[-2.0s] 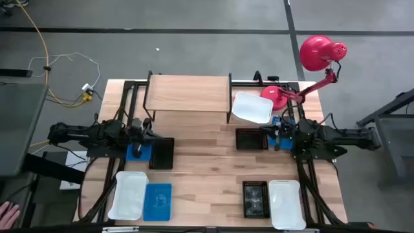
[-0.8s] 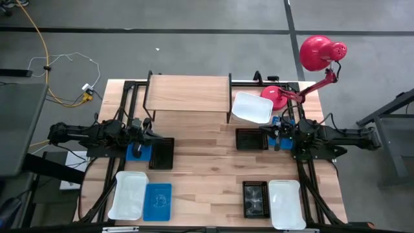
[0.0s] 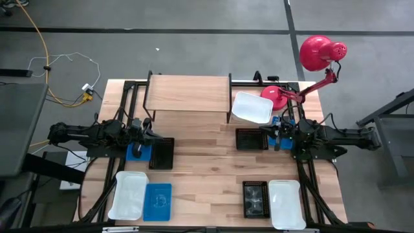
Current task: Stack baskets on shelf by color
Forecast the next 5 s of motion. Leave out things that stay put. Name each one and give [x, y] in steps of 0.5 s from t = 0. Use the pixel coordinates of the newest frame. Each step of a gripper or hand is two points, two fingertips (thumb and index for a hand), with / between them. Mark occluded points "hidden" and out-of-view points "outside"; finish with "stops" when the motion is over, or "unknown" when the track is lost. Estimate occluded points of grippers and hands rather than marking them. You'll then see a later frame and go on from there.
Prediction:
robot's left gripper: [163, 140]/[163, 140] [163, 140]/[163, 140] [163, 140]/[163, 140] [163, 140]/[163, 140] [163, 140]/[163, 140] [163, 140]/[163, 140] [163, 140]/[163, 140] [163, 140]/[163, 140] [163, 140]/[163, 140] [158, 118]/[158, 118] [170, 126]/[170, 131]

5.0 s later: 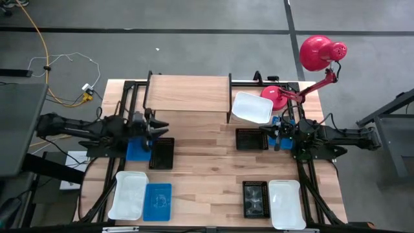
black plastic basket: [162, 153] [162, 153] [162, 153] [162, 153] [168, 152] [168, 133] [161, 108] [159, 96] [159, 93] [160, 91] [160, 89]
human hand: outside outside outside outside outside outside outside [109, 230]/[116, 224] [112, 230]/[116, 222] [116, 229]/[115, 220] [120, 229]/[115, 218]
robot's left gripper: [170, 126]/[170, 131] [165, 131]/[165, 141] [166, 134]/[166, 143] [165, 136]/[165, 144] [170, 137]/[170, 138] [173, 116]/[173, 116] [163, 88]/[163, 88] [163, 79]/[163, 79] [163, 77]/[163, 77] [163, 73]/[163, 76] [164, 65]/[164, 70]

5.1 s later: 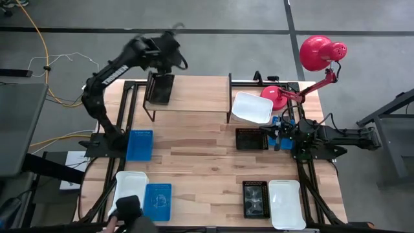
robot's left gripper: [168, 61]/[168, 66] [186, 75]/[186, 80] [188, 110]/[187, 115] [173, 117]/[172, 123] [176, 120]/[175, 126] stops

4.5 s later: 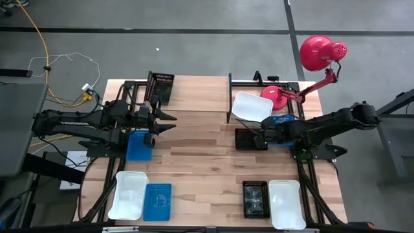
black plastic basket: [251, 139] [249, 141] [245, 144] [234, 148] [229, 146] [224, 141] [223, 144] [222, 144] [209, 137] [197, 130] [165, 92]
robot's left gripper: [177, 120]/[176, 125] [177, 120]/[176, 125] [178, 121]/[177, 126] [198, 138]/[197, 146] [211, 133]/[214, 145] [211, 131]/[216, 142] [210, 131]/[216, 141] [212, 132]/[214, 136] [210, 133]/[210, 133] [188, 117]/[188, 117] [149, 82]/[149, 82]
robot's right gripper: [261, 133]/[265, 131] [259, 131]/[260, 131] [245, 127]/[245, 127] [238, 131]/[238, 131] [236, 124]/[236, 124] [231, 125]/[231, 125] [227, 128]/[227, 128] [226, 129]/[226, 129] [227, 132]/[231, 126] [241, 131]/[246, 122] [241, 131]/[246, 122]

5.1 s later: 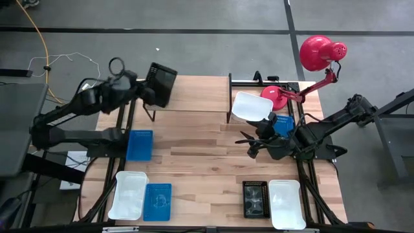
robot's left gripper: [151, 82]/[151, 82] [149, 78]/[149, 78] [152, 80]/[152, 80] [152, 81]/[152, 81] [154, 82]/[154, 82] [153, 84]/[153, 84] [154, 85]/[154, 85] [155, 86]/[155, 86] [155, 85]/[155, 85] [155, 85]/[157, 86] [155, 81]/[160, 83]

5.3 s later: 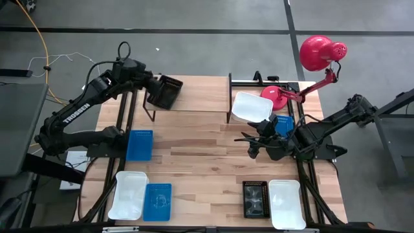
robot's left gripper: [153, 76]/[157, 78] [162, 89]/[162, 89] [171, 110]/[171, 110] [165, 118]/[165, 118] [166, 112]/[166, 112] [168, 109]/[168, 109] [181, 109]/[181, 109] [194, 90]/[194, 90] [195, 92]/[195, 92] [189, 91]/[189, 91] [188, 91]/[188, 91]

